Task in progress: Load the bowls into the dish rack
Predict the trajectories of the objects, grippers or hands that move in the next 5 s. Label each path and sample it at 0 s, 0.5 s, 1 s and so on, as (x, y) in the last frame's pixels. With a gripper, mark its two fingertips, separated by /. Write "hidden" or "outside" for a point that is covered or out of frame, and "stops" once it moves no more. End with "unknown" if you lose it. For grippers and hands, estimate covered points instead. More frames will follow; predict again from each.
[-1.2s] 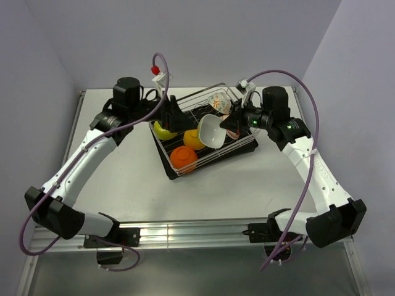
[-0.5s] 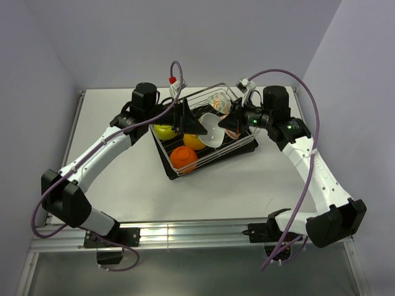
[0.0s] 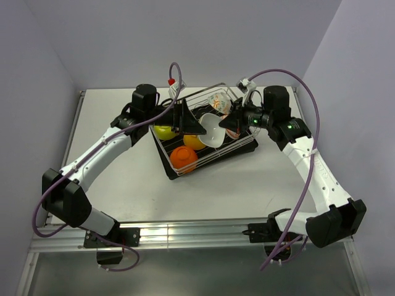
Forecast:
green bowl with white interior: (211, 130) (202, 114) (181, 103) hidden hidden hidden hidden hidden hidden hidden (188, 119)
robot's left gripper: (202, 133)/(206, 132) (193, 116)/(199, 115) (174, 104)/(184, 111) (176, 107)/(182, 117) (179, 109)/(184, 119) (180, 108)/(184, 119) (181, 109)/(185, 120) (181, 109)/(185, 121) (180, 110)/(186, 129) (183, 111)/(189, 130) (182, 110)/(185, 117)
robot's right gripper: (219, 123)/(219, 123) (214, 125)/(225, 118) (220, 120)/(232, 114) (223, 120)/(236, 114) (226, 119)/(238, 114) (228, 121)/(240, 116) stops

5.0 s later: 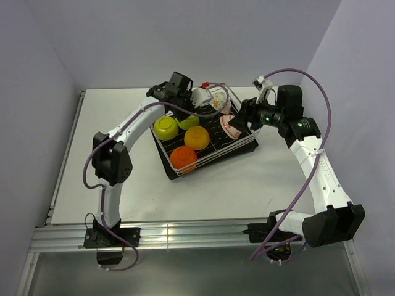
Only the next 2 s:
lime yellow-green bowl: (166, 128) (166, 128) (168, 133) (169, 135) (171, 137)
robot's left gripper: (183, 111)/(186, 118) (166, 110)/(170, 115) (168, 116)/(172, 121) (168, 117)/(175, 126) (167, 92)/(181, 105)

